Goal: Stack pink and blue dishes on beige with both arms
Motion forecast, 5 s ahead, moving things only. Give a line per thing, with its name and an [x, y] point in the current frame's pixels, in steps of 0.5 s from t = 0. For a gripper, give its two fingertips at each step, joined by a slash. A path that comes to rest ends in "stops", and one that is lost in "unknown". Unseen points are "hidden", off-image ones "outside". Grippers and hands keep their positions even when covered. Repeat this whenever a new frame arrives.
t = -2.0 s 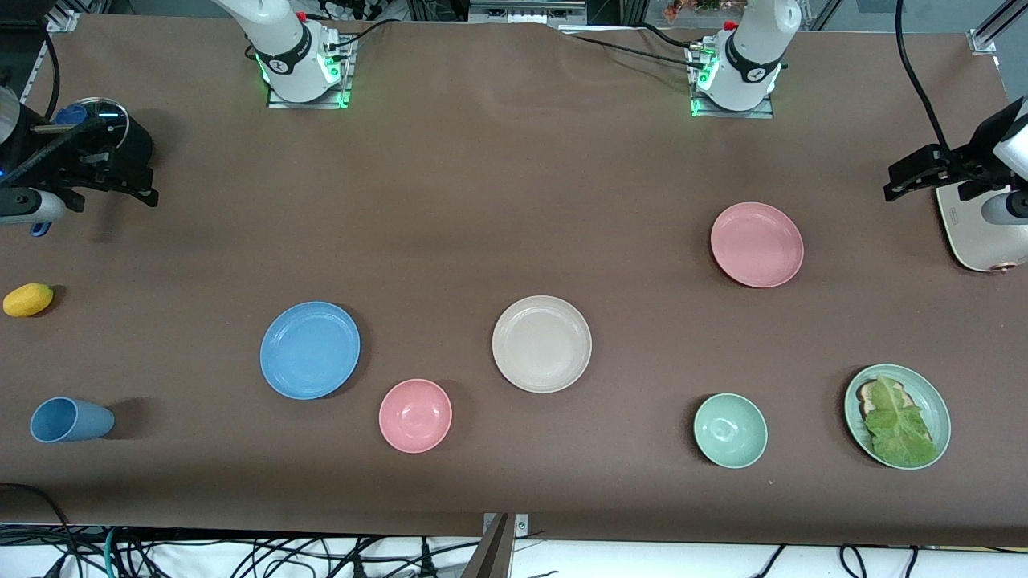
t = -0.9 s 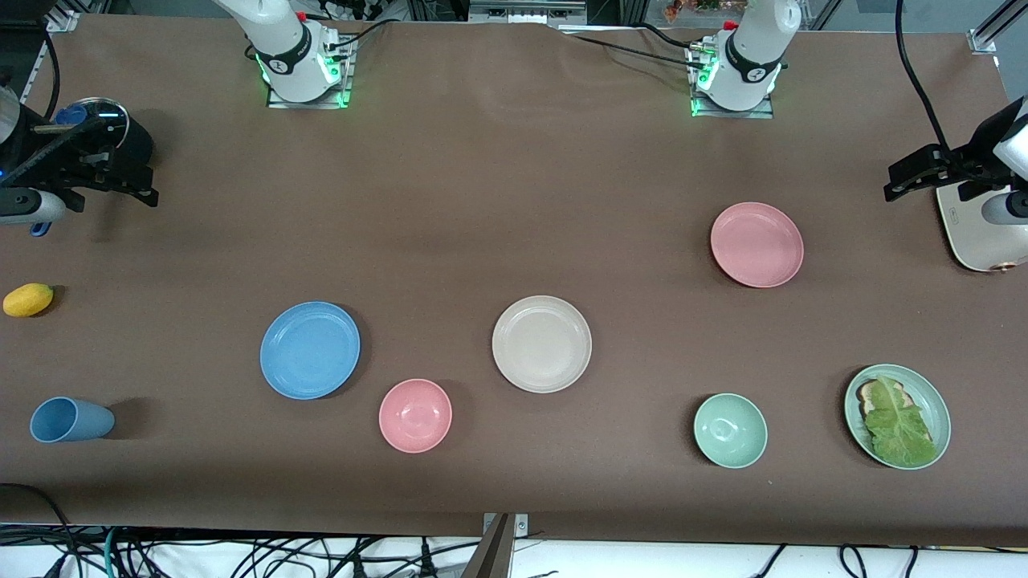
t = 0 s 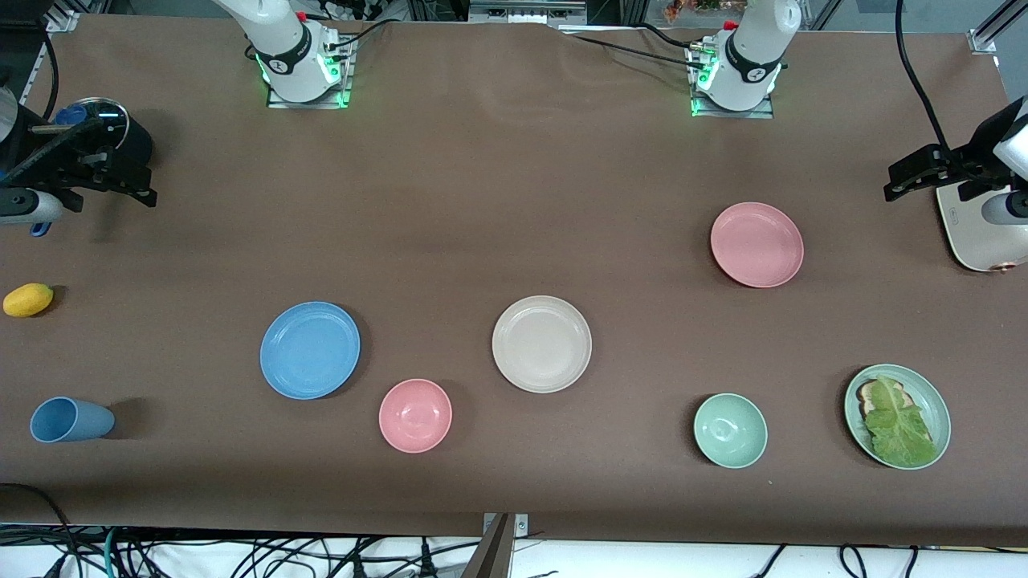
robot's left gripper: [888, 194]/[956, 193] [889, 195]/[957, 194] [881, 219]/[948, 219] [842, 269]/[901, 269] [808, 299]/[860, 299] [793, 305]/[842, 305] [784, 291]/[830, 290] [786, 273]/[830, 274] [778, 257]/[819, 262] [791, 249]/[830, 255] [784, 249]/[820, 257]

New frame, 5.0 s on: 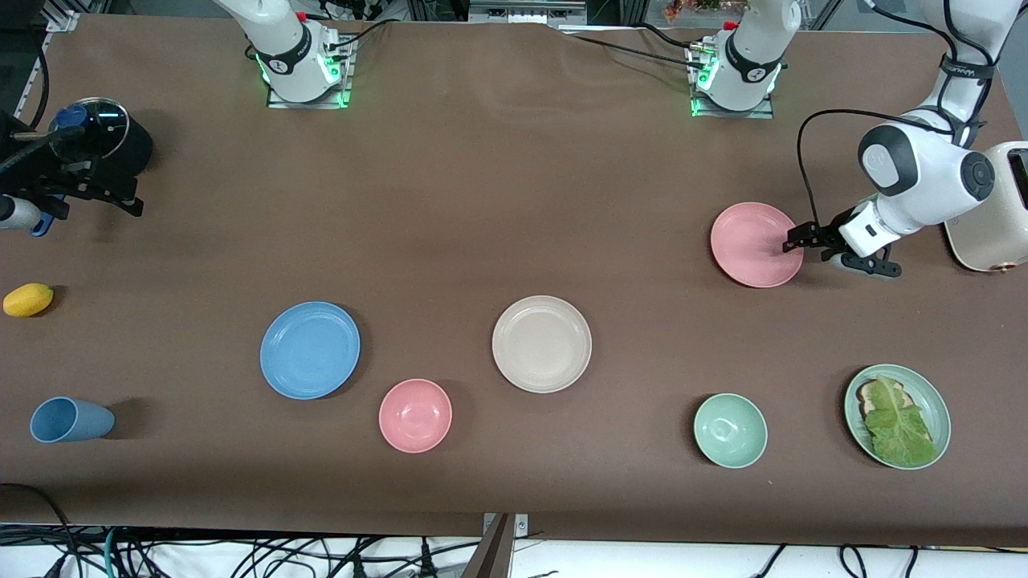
pink plate: [757, 244] [757, 244] [757, 244] [757, 244] [745, 243] [744, 237] [752, 239] [761, 254] [708, 267] [648, 284] [598, 302]
robot's left gripper: [785, 249]/[821, 257] [776, 249]/[810, 259] [775, 243]/[807, 255] [771, 238]/[800, 249] [779, 244]/[786, 246] [784, 245]/[786, 246] [793, 249]/[795, 250] [814, 259]/[816, 260] [753, 266]/[755, 266] [702, 279]/[704, 279] [639, 293]/[642, 292]
robot's right gripper: [69, 213]/[137, 211] [72, 222]/[139, 219] [117, 258]/[178, 255] [134, 270]/[192, 267] [136, 270]/[195, 267] [135, 270]/[194, 267] [136, 279]/[194, 276] [153, 305]/[207, 304] [188, 334]/[236, 333] [209, 358]/[256, 356] [223, 368]/[267, 366]

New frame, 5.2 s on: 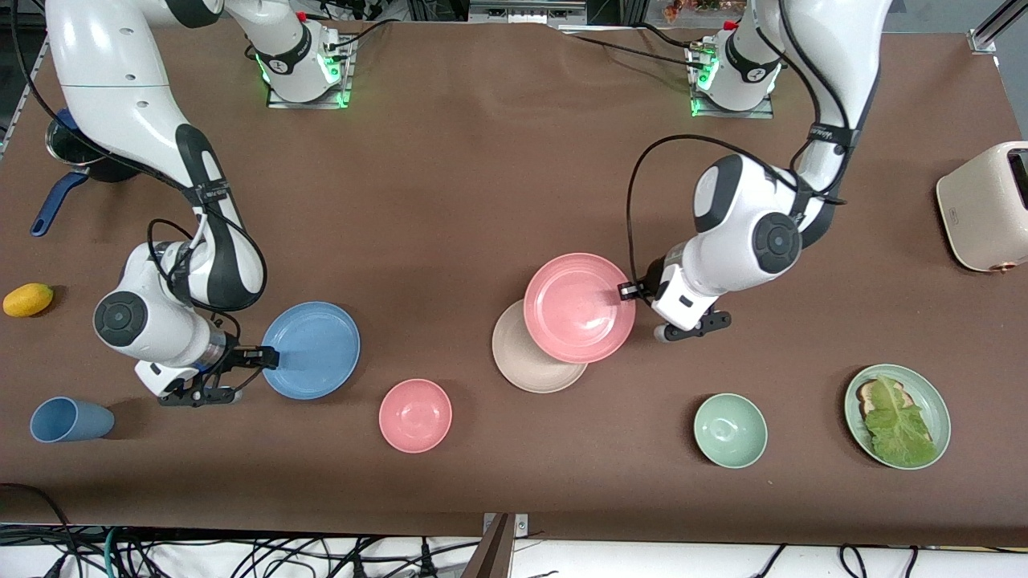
pink plate: [580, 308] [558, 321] [544, 331] [543, 336] [542, 340] [541, 344] [541, 344] [541, 344] [541, 344] [541, 344] hidden
blue plate: [310, 350] [310, 350] [310, 351] [311, 354] [311, 356] [316, 355] [329, 347] [366, 339] [464, 337] [537, 347] [544, 345]
robot's left gripper: [624, 295]/[627, 294] [596, 310]/[598, 309] [586, 314]/[588, 314] [584, 319]/[586, 318] [579, 330]/[600, 323] [604, 331]/[646, 320] [671, 327]/[717, 323] [766, 324]/[815, 327] [828, 306]/[879, 310] [874, 271]/[927, 274] [850, 231]/[908, 239]
robot's right gripper: [229, 366]/[271, 365] [245, 360]/[279, 360] [257, 360]/[273, 360] [263, 361]/[268, 361] [264, 361]/[267, 361] [263, 362]/[266, 362] [257, 354]/[259, 353] [305, 341]/[308, 340] [415, 329]/[417, 329] [488, 334]/[491, 334] [499, 327]/[501, 328]

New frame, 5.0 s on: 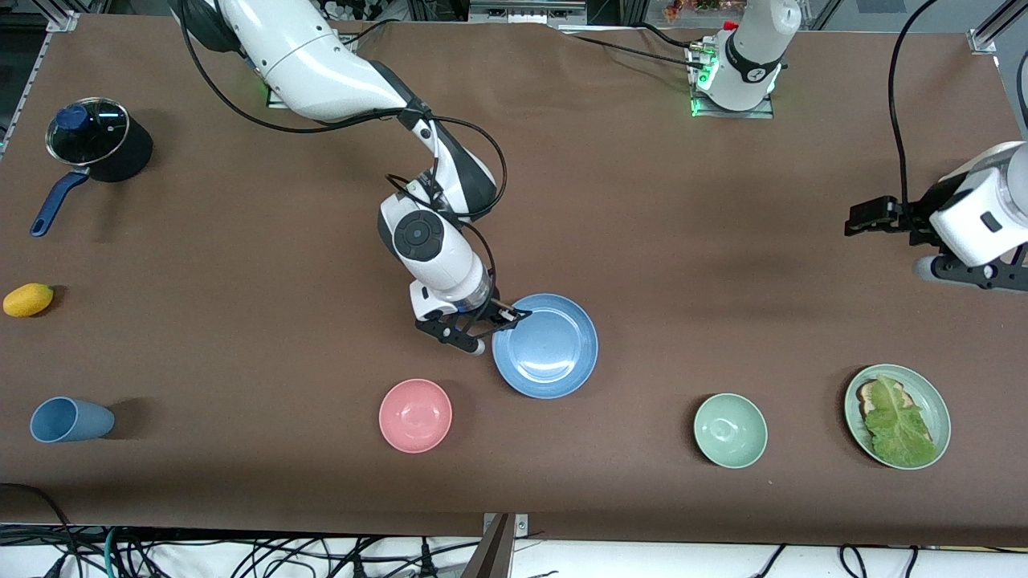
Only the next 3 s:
robot's left gripper: [849, 229]/[909, 237] [885, 200]/[952, 209] [883, 186]/[951, 194] [873, 183]/[940, 189] stops
robot's right gripper: [500, 326]/[502, 327] [502, 321]/[504, 322] [485, 319]/[506, 328] [414, 326]/[458, 339] [275, 309]/[329, 318] [153, 231]/[215, 233] [127, 181]/[191, 180]

